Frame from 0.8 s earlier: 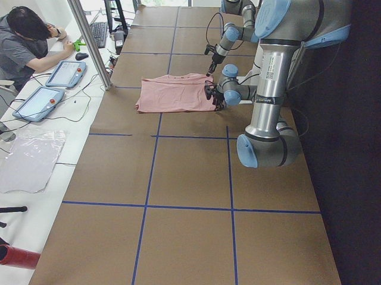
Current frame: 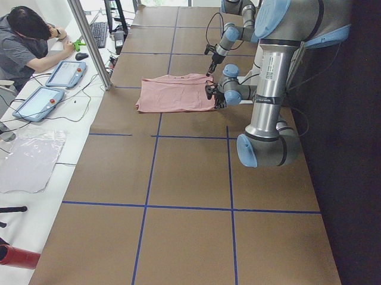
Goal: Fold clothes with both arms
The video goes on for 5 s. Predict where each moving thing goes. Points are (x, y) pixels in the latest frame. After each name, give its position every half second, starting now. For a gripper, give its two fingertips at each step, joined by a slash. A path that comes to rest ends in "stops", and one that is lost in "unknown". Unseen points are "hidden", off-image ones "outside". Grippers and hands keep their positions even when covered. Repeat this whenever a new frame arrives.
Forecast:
pink shirt: (176, 94) (185, 92) (192, 90) (194, 92) (192, 95) (189, 96) (186, 96) stops
robot's left gripper: (216, 109)/(215, 107) (218, 98)/(218, 97) (229, 75)/(229, 75) (220, 76)/(220, 76) (201, 82)/(201, 82) (176, 95)/(176, 95) (160, 106)/(162, 98) (159, 103)/(164, 93) (154, 114)/(163, 104) (142, 153)/(156, 142) (158, 205)/(168, 185)
robot's right gripper: (208, 76)/(208, 76) (209, 71)/(209, 71) (220, 59)/(220, 59) (219, 59)/(219, 59) (202, 62)/(202, 62) (178, 74)/(178, 73) (165, 79)/(166, 73) (161, 72)/(163, 65) (166, 49)/(165, 42) (175, 18)/(172, 11) (191, 10)/(189, 4)

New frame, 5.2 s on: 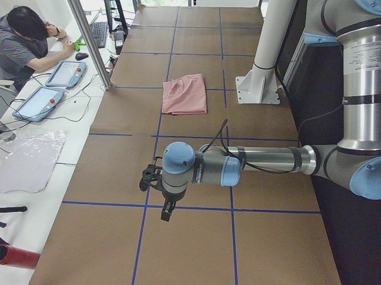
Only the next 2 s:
robot's left gripper: (168, 216)/(176, 194) (174, 218)/(181, 196) (172, 213)/(180, 191) (170, 207)/(179, 187) (171, 208)/(179, 187)

